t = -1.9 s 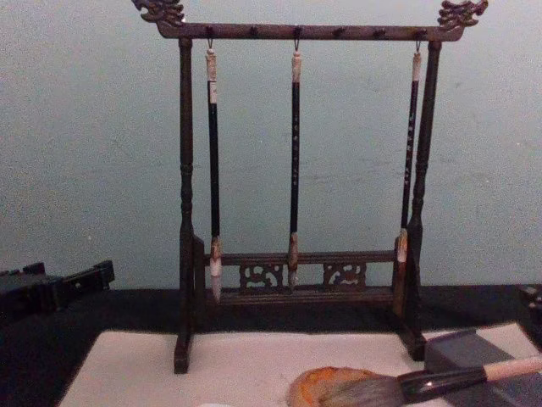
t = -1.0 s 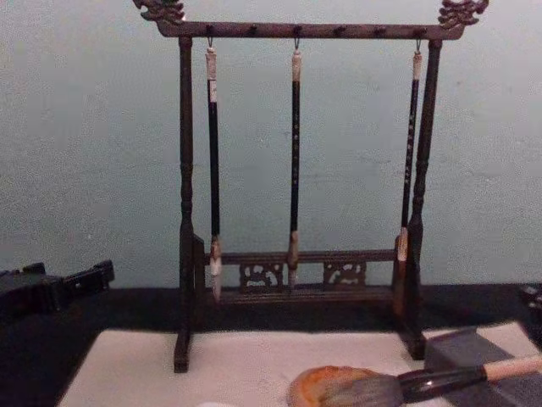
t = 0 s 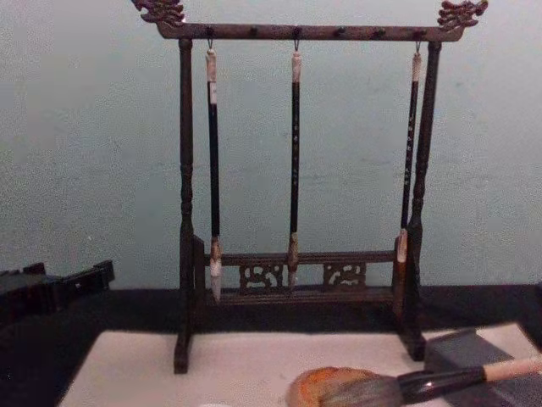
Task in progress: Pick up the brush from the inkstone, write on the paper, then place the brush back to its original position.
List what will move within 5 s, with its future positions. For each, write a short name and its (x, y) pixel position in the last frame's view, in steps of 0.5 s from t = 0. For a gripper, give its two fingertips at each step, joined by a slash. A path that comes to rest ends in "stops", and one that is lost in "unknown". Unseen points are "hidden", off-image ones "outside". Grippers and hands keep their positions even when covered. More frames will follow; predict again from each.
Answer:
right gripper: (537, 315)/(526, 296) outside outside outside outside outside outside outside outside (540, 373)/(525, 337) (540, 372)/(530, 344)

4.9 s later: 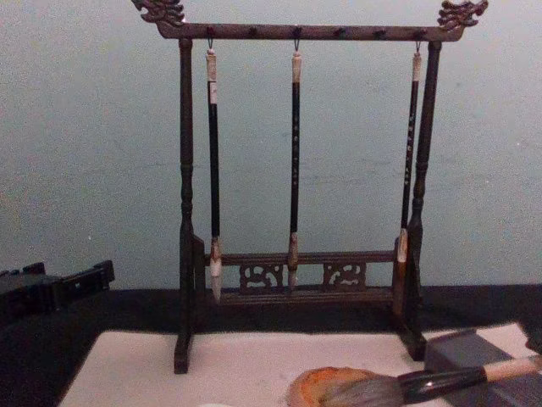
large calligraphy brush: (436, 383) (439, 385) (439, 383) (440, 369) (409, 346) (378, 324) (355, 310) (356, 309) (414, 313) (435, 312) (410, 312)
right gripper: (540, 373)/(528, 343) (540, 370)/(534, 349) (540, 362)/(534, 344) (540, 335)/(522, 319) (475, 304)/(468, 290) (410, 272)/(414, 261) (361, 257)/(373, 245) (355, 263)/(366, 246) (419, 262)/(429, 248) (460, 243)/(470, 230) (434, 247)/(444, 234)

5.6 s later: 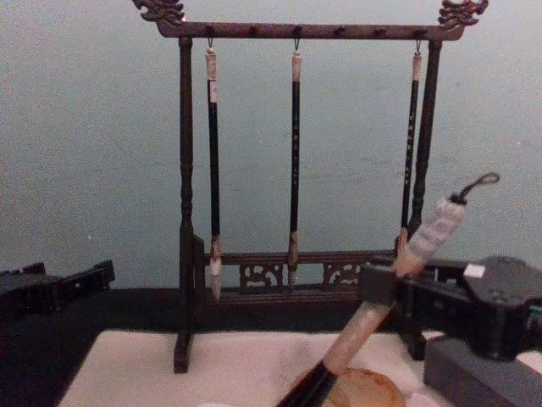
large calligraphy brush: (368, 320) (406, 335) (444, 351) (473, 362) (428, 321) (395, 318) (409, 328) (434, 337) (458, 346) (443, 329) (418, 305)
right gripper: (362, 284)/(373, 270) (399, 303)/(410, 291) (437, 323)/(447, 311) (486, 316)/(495, 304) (485, 235)/(497, 225) (408, 268)/(418, 259) (412, 287)/(422, 278) (440, 294)/(451, 286) (469, 301)/(479, 294) (475, 268)/(485, 262) (476, 225)/(485, 221)

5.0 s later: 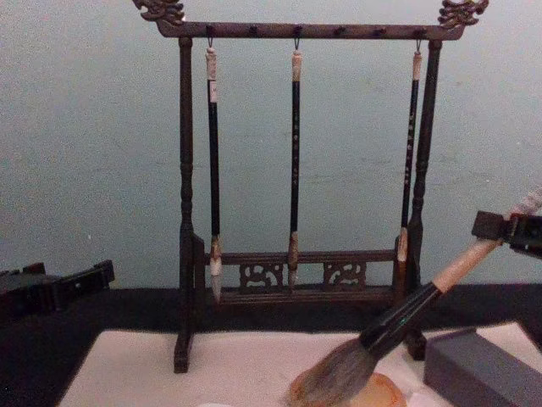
large calligraphy brush: (418, 305) (418, 299) (418, 293) (418, 294) (424, 306) (427, 318) (430, 329) (432, 333) (433, 337) (432, 337) (433, 342)
right gripper: (476, 225)/(485, 221) (475, 222)/(484, 219) (473, 219)/(482, 217) (473, 225)/(481, 223) (474, 244)/(483, 242) (480, 256)/(489, 255) (486, 269)/(495, 267) (490, 275)/(498, 273) (496, 280)/(499, 277) (511, 281)/(485, 274) (528, 286)/(493, 275)

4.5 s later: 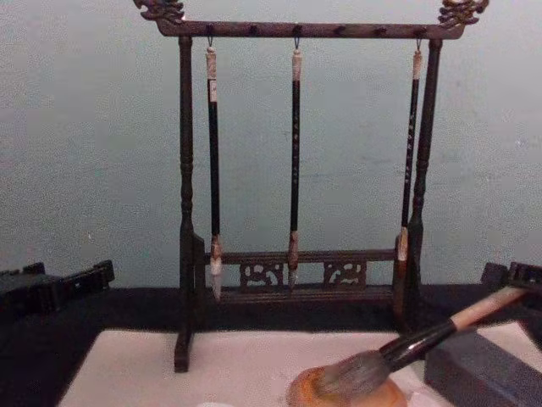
large calligraphy brush: (432, 337) (433, 342) (432, 348) (428, 354) stops
right gripper: (511, 281)/(485, 274) (528, 286)/(493, 275) (540, 293)/(503, 278) (540, 305)/(517, 286) (540, 307)/(526, 287) outside outside outside outside (520, 227)/(467, 276) (507, 251)/(456, 306)

